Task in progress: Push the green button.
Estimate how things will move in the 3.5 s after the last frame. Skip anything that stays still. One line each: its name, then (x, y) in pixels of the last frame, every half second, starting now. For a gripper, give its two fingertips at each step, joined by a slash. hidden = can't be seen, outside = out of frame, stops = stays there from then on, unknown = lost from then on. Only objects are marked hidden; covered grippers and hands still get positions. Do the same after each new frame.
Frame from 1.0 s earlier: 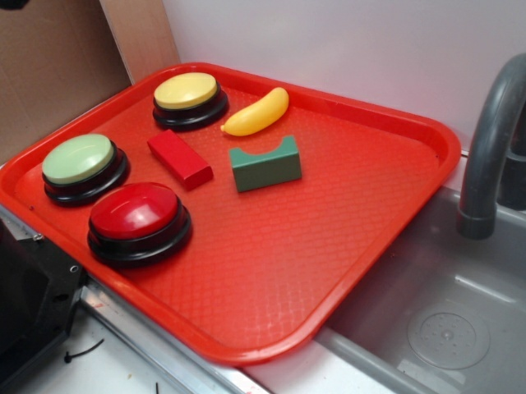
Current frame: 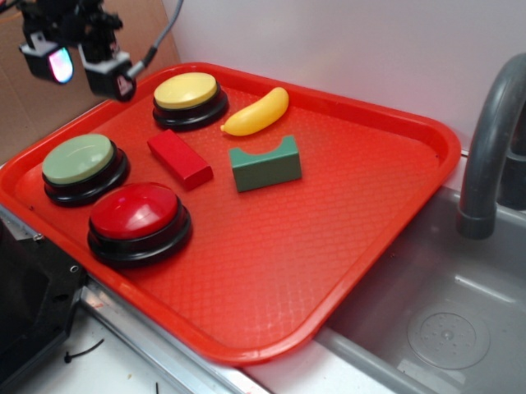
green button: (85, 170) (83, 172) (72, 181) stops
robot's right gripper: (63, 80)/(115, 93) (63, 131)/(108, 148) (78, 143)/(120, 160) (62, 117)/(106, 134) (54, 104)/(98, 121) (45, 97)/(92, 115) (46, 88)/(91, 107) (50, 79)/(96, 98)

